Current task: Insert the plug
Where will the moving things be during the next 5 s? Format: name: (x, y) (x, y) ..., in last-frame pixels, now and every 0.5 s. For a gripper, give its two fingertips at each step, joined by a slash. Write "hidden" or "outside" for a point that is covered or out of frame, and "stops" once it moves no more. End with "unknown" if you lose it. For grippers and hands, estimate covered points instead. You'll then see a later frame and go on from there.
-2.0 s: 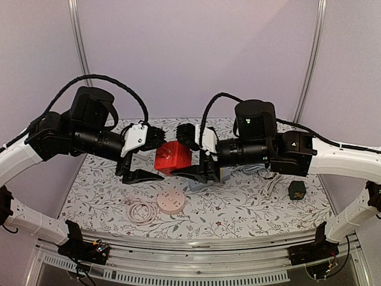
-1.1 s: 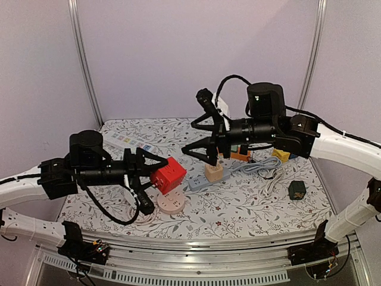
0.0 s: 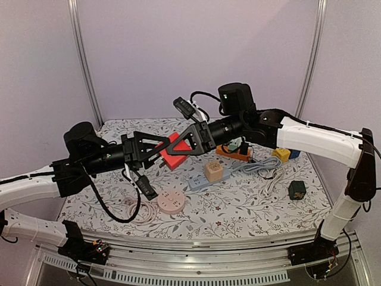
red cube plug adapter: (175, 151) (176, 151) (177, 169) (179, 195) (177, 197) (177, 198) (177, 198) (176, 198) stops
robot's left gripper: (169, 141)/(170, 148) (161, 125)/(155, 142) (103, 163)/(96, 190) (102, 159)/(112, 171) (109, 172)/(120, 180) (114, 173)/(124, 183) (114, 173)/(125, 183) (119, 177)/(128, 186) (143, 191)/(148, 195) (145, 188)/(151, 192) (143, 183)/(149, 188)
robot's right gripper: (167, 154)/(168, 155) (168, 152)/(174, 152) (171, 172)/(184, 164) (171, 197)/(181, 186) (171, 200)/(180, 188) (171, 202)/(180, 190) (170, 202)/(179, 190) (169, 201)/(178, 190) (170, 202)/(178, 191) (172, 205)/(180, 194) (171, 211)/(185, 192)

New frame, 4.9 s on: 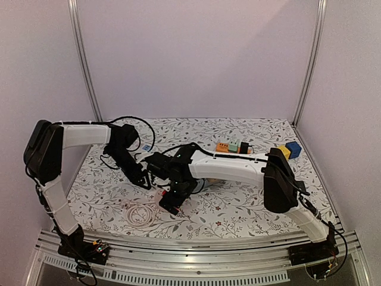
red cube plug adapter: (173, 199) (174, 198) (174, 198) (173, 196) (172, 173) (172, 166) (172, 166) (172, 166) (172, 166) (172, 165) (177, 157)
round pink socket with cord: (168, 200) (168, 200) (168, 200) (167, 197) (166, 180) (166, 175) (166, 175) (166, 175) hidden hidden hidden
white power strip with colored sockets: (129, 145) (129, 145) (129, 145) (127, 147) (114, 155) (111, 158) (111, 159) (110, 163) (107, 170) (105, 177) (108, 183)
robot's left gripper: (144, 183)/(150, 188) (135, 176)/(141, 184) (123, 128)/(133, 140) (128, 123)/(135, 138) (121, 142)/(127, 157) (110, 135)/(123, 144) (113, 154)/(102, 171) (120, 152)/(107, 167) (120, 166)/(108, 179) (117, 174)/(113, 190) (115, 177)/(112, 193)
robot's right gripper: (171, 211)/(185, 192) (164, 195)/(178, 174) (168, 202)/(180, 182) (170, 199)/(183, 181) (183, 179)/(198, 164) (187, 167)/(203, 153) (180, 169)/(196, 151) (183, 178)/(199, 161) (179, 178)/(195, 162) (154, 206)/(162, 192) (172, 183)/(182, 175)

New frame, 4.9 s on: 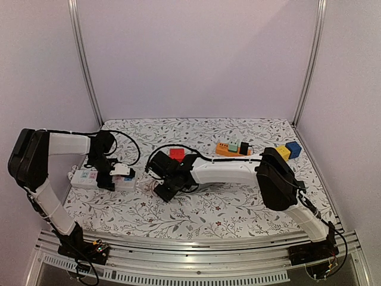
red cube plug adapter: (177, 157) hidden hidden hidden (201, 137) stops
white power strip with colored sockets: (104, 181) (117, 192) (132, 204) (150, 216) (157, 219) (157, 219) (167, 215) (182, 210) (185, 212) stops
robot's left gripper: (114, 176)/(112, 192) (125, 185)/(122, 202) (148, 205)/(143, 222) (173, 210)/(169, 231) (146, 187)/(139, 205) (113, 200)/(107, 216) (124, 209)/(123, 211) (136, 212)/(136, 214) (135, 211)/(138, 223) (125, 173)/(132, 191) (126, 168)/(133, 187)
robot's right gripper: (162, 194)/(172, 184) (189, 164)/(201, 159) (179, 163)/(193, 156) (198, 146)/(218, 139) (208, 155)/(228, 146) (198, 160)/(217, 150) (196, 164)/(215, 154) (247, 151)/(270, 149) (284, 136)/(305, 141) (275, 141)/(292, 150) (276, 146)/(291, 157)

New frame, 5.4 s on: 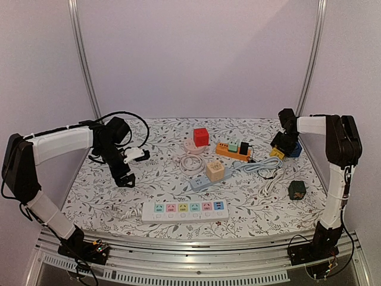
yellow cube plug adapter: (278, 152) (272, 118) (230, 90) (203, 99) (167, 108) (163, 109) (160, 98) (159, 96) (158, 95) (158, 100) (157, 116)
robot's left gripper: (126, 168)/(133, 186) (129, 155)/(137, 173) (135, 136)/(141, 154) (148, 92)/(155, 108) (144, 99)/(140, 126) (127, 98)/(113, 142) (161, 90)/(148, 129) (160, 92)/(147, 126) (159, 91)/(150, 116) (158, 94)/(150, 118) (149, 108)/(146, 132)
robot's right gripper: (275, 147)/(284, 154) (264, 111)/(275, 116) (215, 98)/(227, 92) (192, 92)/(208, 95) (156, 110)/(165, 98) (152, 128)/(155, 101) (152, 109)/(158, 81) (151, 108)/(158, 80) (150, 106)/(157, 79) (147, 113)/(160, 73) (167, 134)/(174, 94)

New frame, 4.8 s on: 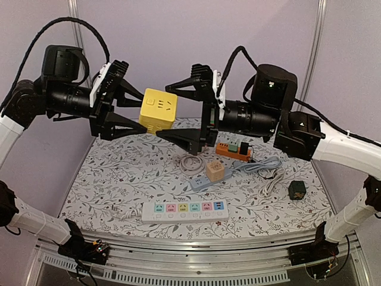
yellow cube plug adapter: (158, 111) (155, 124) (156, 126) (157, 130) (181, 126) (206, 140) (212, 165) (215, 188) (209, 197) stops
robot's left gripper: (152, 104)/(147, 127) (148, 114)/(146, 138) (149, 116)/(146, 139) (148, 120)/(146, 143) (130, 134)/(128, 158) (121, 195)/(117, 209) (129, 214)/(125, 225) (135, 217)/(129, 229) (131, 185)/(134, 199) stops
robot's right gripper: (158, 132)/(167, 90) (169, 131)/(177, 92) (156, 141)/(160, 110) (155, 141)/(158, 118) (185, 128)/(199, 120) (205, 129)/(216, 133) (215, 156)/(230, 157) (207, 188)/(224, 187) (200, 197)/(216, 194) stops

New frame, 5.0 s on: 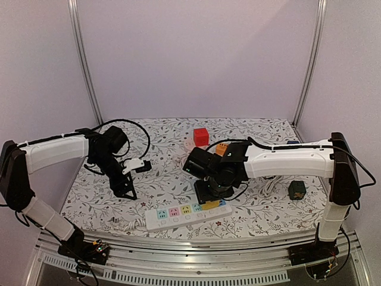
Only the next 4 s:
white power strip with colored sockets: (188, 213) (188, 213) (188, 213) (188, 213) (181, 211) (165, 204) (149, 198) stops
yellow cube plug adapter: (209, 198) (206, 191) (202, 184) (218, 177) (230, 173) (229, 173) (229, 173) (227, 173) (224, 176)
robot's left gripper: (132, 184)/(135, 198) (131, 186)/(135, 200) (132, 186)/(135, 201) (151, 197)/(147, 218) (177, 205)/(173, 227) (175, 208)/(166, 226) (147, 182)/(129, 195) (140, 145)/(146, 162) (110, 160)/(128, 156)
robot's right gripper: (200, 197)/(216, 194) (200, 195)/(216, 192) (197, 192)/(211, 184) (208, 176)/(218, 165) (227, 175)/(239, 166) (228, 176)/(240, 166) (225, 177)/(237, 168) (223, 177)/(235, 167) (220, 180)/(231, 171)

